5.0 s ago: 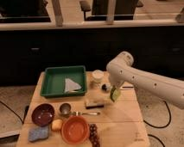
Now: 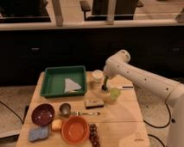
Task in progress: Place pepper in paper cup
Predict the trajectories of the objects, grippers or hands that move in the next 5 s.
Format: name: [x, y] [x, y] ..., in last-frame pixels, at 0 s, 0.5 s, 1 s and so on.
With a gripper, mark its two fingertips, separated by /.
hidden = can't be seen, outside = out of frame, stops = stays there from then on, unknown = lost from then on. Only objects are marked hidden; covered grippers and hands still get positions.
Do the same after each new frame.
robot's right gripper: [106, 78]/[105, 77] [105, 77]/[104, 77] [104, 77]/[103, 76] [104, 76]/[103, 76] [104, 76]/[103, 75] stops

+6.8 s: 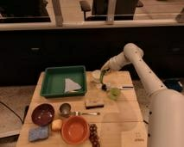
green pepper: [102, 78] [100, 77] [98, 76] [97, 76] [97, 76] [98, 76] [101, 78] [102, 81] [101, 85] [98, 86] [96, 86]
robot's right gripper: [102, 74]/[101, 73] [99, 74]/[98, 73] [98, 74]/[97, 73] [98, 74]/[96, 73] [102, 77]/[93, 69] [105, 78]/[92, 67] stops

